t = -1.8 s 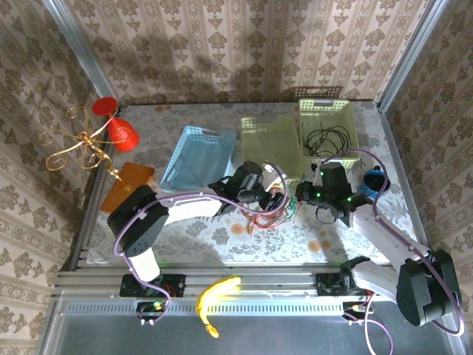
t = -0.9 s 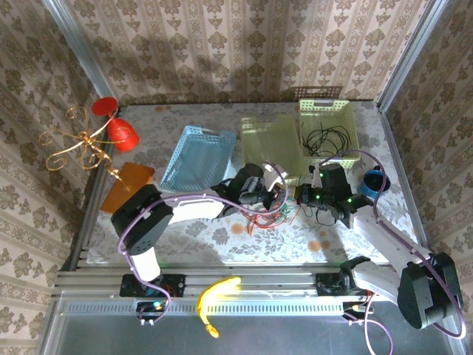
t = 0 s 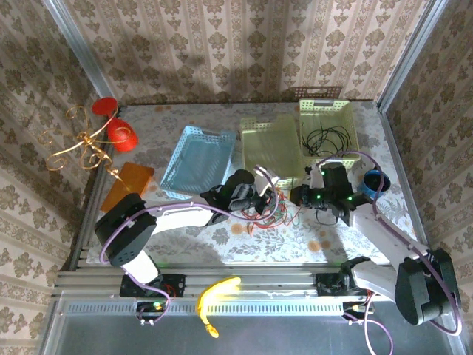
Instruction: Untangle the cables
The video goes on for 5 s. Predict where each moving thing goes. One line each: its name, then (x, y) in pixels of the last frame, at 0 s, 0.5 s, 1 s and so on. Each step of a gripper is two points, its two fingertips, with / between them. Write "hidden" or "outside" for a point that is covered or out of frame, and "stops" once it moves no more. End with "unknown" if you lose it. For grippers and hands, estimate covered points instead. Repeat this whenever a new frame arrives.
long green cable: (271, 209) (271, 207) (270, 205) (266, 210) (262, 214) (262, 214) (263, 214) (271, 209) (285, 201) stops
short green cable: (276, 212) (274, 211) (272, 209) (267, 216) (262, 223) (262, 223) (263, 223) (273, 216) (288, 206) (287, 206) (286, 212)
robot's left gripper: (277, 192)/(277, 192) (272, 191)/(273, 191) (277, 186)/(277, 186) (281, 189)/(282, 189) (263, 198)/(263, 199) (263, 199)/(263, 199) (263, 198)/(264, 198) (266, 195)/(266, 196) (251, 188)/(251, 188) (259, 194)/(266, 203) (276, 193)/(285, 208)
robot's right gripper: (290, 195)/(290, 196) (282, 195)/(283, 195) (284, 187)/(284, 187) (299, 188)/(299, 188) (302, 187)/(314, 189) (280, 195)/(289, 196) (277, 198)/(282, 198) (285, 194)/(285, 195) (321, 203)/(321, 203) (319, 200)/(320, 201) (313, 197)/(321, 202)

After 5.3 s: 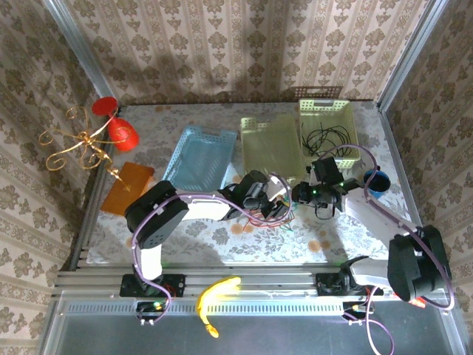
long green cable: (282, 203) (282, 203) (282, 203) (279, 198) (277, 200) (275, 204) (275, 204) (276, 204) (280, 198) (269, 201) (269, 201)
short green cable: (286, 213) (286, 213) (287, 211) (281, 204) (279, 206) (277, 209) (277, 209) (277, 209) (279, 206) (272, 208) (272, 208)
robot's left gripper: (281, 195)/(288, 206) (264, 195)/(273, 206) (259, 194)/(269, 205) (258, 188)/(269, 199) (264, 182)/(272, 192) (275, 185)/(277, 189) (274, 191)/(276, 195) (271, 201)/(271, 201) (265, 207)/(265, 208) (257, 215)/(258, 215) (257, 215)/(257, 215)
robot's right gripper: (294, 196)/(302, 198) (288, 201)/(294, 203) (287, 201)/(288, 201) (290, 190)/(290, 190) (286, 196)/(287, 196) (282, 200)/(282, 200) (282, 200)/(282, 200) (282, 201)/(283, 201) (297, 187)/(297, 187) (313, 186)/(313, 186) (277, 202)/(284, 205)

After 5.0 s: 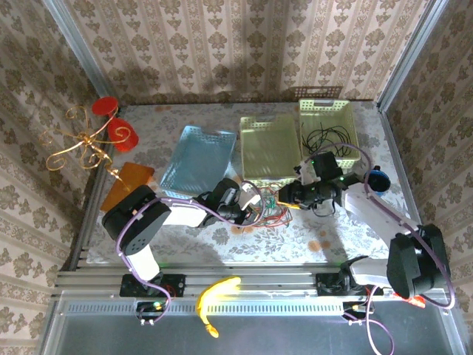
long green cable: (269, 201) (269, 201) (269, 201) (271, 197) (282, 191) (299, 190) (295, 190) (291, 190) (293, 191) (294, 192) (298, 191)
short green cable: (272, 208) (272, 208) (272, 207) (272, 205) (280, 198) (298, 197) (296, 200) (294, 203) (294, 204) (294, 205) (299, 207)
robot's left gripper: (257, 214)/(257, 215) (257, 215)/(258, 215) (258, 214)/(258, 214) (257, 212)/(257, 212) (265, 202)/(265, 202) (251, 210)/(258, 218) (262, 193)/(272, 206) (278, 193)/(285, 203) (290, 193)/(290, 193) (289, 193)/(289, 193) (284, 194)/(284, 195)
robot's right gripper: (278, 200)/(285, 203) (267, 208)/(274, 210) (263, 206)/(268, 208) (278, 197)/(279, 197) (309, 178)/(309, 178) (320, 168)/(321, 168) (302, 177)/(303, 177) (300, 177)/(301, 177) (300, 179)/(301, 179) (313, 178)/(313, 178) (322, 179)/(323, 179)

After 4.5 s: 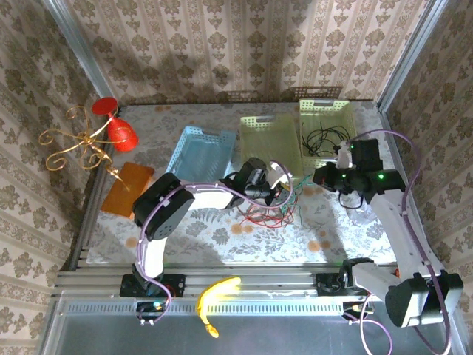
long green cable: (294, 192) (298, 191) (302, 190) (299, 188) (294, 185) (291, 183) (285, 182) (283, 180) (282, 176) (284, 172) (285, 166)
short green cable: (294, 205) (299, 207) (303, 208) stops
robot's left gripper: (289, 192)/(289, 193) (283, 195)/(284, 195) (259, 209)/(261, 211) (273, 191)/(280, 201) (284, 196)/(288, 204) (290, 196)/(290, 196) (273, 192)/(274, 192) (262, 197)/(271, 209) (266, 192)/(275, 203) (277, 187)/(277, 187) (265, 197)/(265, 197)
robot's right gripper: (313, 177)/(314, 178) (322, 179)/(323, 179) (331, 163)/(331, 164) (313, 165)/(313, 165) (307, 161)/(307, 161) (305, 160)/(306, 160) (320, 160)/(320, 160) (304, 156)/(304, 157) (302, 154)/(303, 154) (306, 148)/(307, 148) (317, 136)/(317, 136)

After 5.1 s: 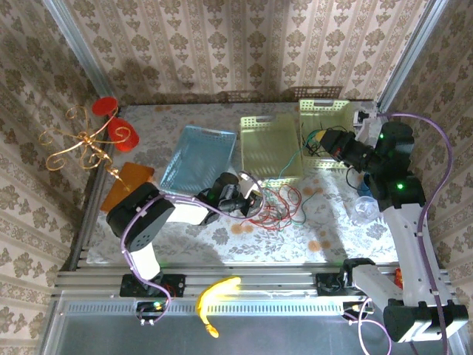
long green cable: (285, 164) (280, 159) (274, 154) (267, 162) (263, 159) (264, 155) (264, 146) stops
short green cable: (300, 211) (299, 211) (298, 212) (298, 212) (298, 212) (298, 212) (298, 212) (298, 212) (302, 212) (314, 208) (306, 188)
robot's left gripper: (263, 197)/(263, 198) (256, 201)/(257, 202) (256, 196)/(256, 196) (255, 197)/(255, 197) (256, 195)/(256, 195) (257, 175)/(257, 175) (250, 144)/(271, 151) (269, 175)/(285, 191) (267, 191)/(282, 207) (265, 193)/(280, 210) (257, 199)/(273, 217)
robot's right gripper: (318, 135)/(318, 135) (309, 109)/(309, 109) (295, 116)/(296, 116) (280, 129)/(285, 131) (274, 134)/(287, 138) (292, 168)/(306, 171) (304, 183)/(317, 188) (311, 190)/(321, 195) (313, 192)/(313, 192) (323, 176)/(324, 176) (324, 160)/(325, 160)

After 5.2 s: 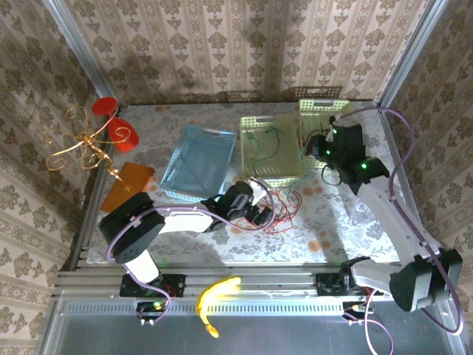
short green cable: (297, 176) (277, 154) (265, 160) stops
robot's left gripper: (252, 190)/(270, 208) (233, 179)/(256, 191) (243, 186)/(264, 201) (269, 201)/(281, 224) (279, 205)/(287, 230) (284, 225)/(284, 225) (281, 196)/(282, 199) (272, 177)/(273, 178) (280, 221)/(283, 238) (277, 228)/(277, 228) (278, 172)/(278, 172)
robot's right gripper: (311, 142)/(312, 142) (290, 118)/(291, 118) (276, 138)/(288, 141) (292, 157)/(304, 160) (297, 162)/(309, 165) (300, 163)/(312, 165) (307, 168)/(319, 171) (310, 167)/(321, 171) (313, 170)/(324, 174) stops

